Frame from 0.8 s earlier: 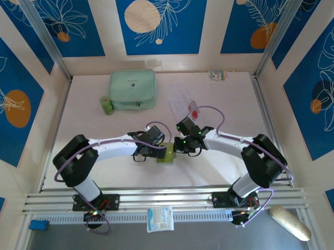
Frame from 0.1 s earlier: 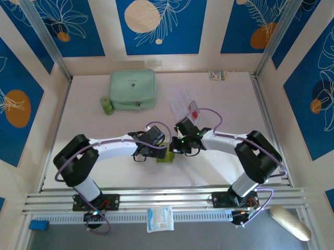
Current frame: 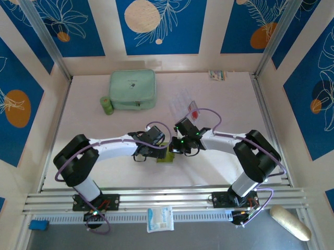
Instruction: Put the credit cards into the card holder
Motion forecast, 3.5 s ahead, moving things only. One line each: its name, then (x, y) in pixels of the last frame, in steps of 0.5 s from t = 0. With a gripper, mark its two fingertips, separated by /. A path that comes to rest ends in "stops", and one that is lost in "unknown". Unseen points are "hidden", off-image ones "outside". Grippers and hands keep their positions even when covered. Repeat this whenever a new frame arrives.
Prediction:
robot's left gripper: (144, 149)/(161, 153) (144, 149)/(161, 153) (144, 149)/(161, 153) (143, 148)/(161, 151) (117, 112)/(137, 110) (90, 124)/(109, 121) (90, 122)/(108, 120) (99, 120)/(117, 121)
robot's right gripper: (171, 150)/(171, 150) (169, 150)/(170, 150) (170, 151)/(170, 151) (168, 148)/(175, 150) (192, 111)/(206, 117) (218, 115)/(235, 121) (216, 116)/(234, 119) (213, 117)/(230, 117)

